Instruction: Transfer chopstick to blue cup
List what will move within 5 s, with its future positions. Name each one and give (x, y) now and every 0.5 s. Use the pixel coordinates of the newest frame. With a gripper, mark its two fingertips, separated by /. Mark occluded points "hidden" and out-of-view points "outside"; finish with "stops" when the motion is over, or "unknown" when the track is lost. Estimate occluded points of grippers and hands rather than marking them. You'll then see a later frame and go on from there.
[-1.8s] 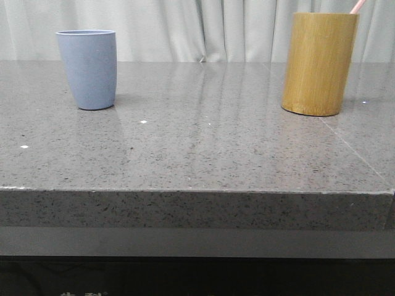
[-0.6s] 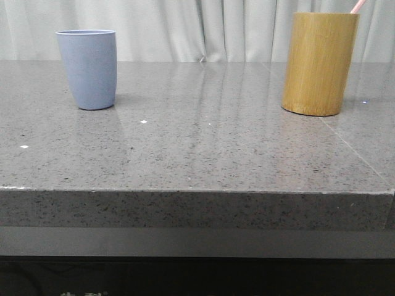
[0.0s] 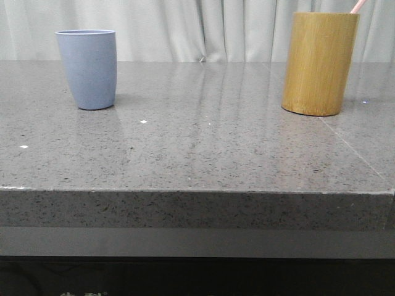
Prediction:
blue cup: (88, 69) (88, 69) (88, 69) (88, 69) (88, 69) (117, 58) (167, 39) (205, 70) stops
black gripper: outside outside outside (29, 18)/(74, 18) (43, 38)/(75, 37) (85, 41)/(102, 40) (140, 21)/(149, 19) (176, 51)/(188, 50) (172, 54)/(194, 52) outside outside

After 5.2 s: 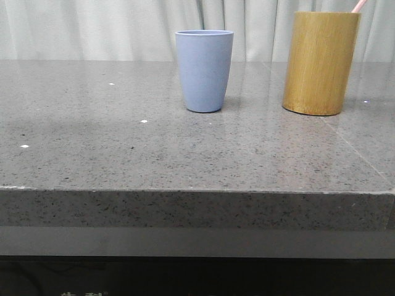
pink chopstick: (335, 42) (335, 42) (335, 32) hidden (202, 6) (214, 18) (215, 37) (218, 39) stops

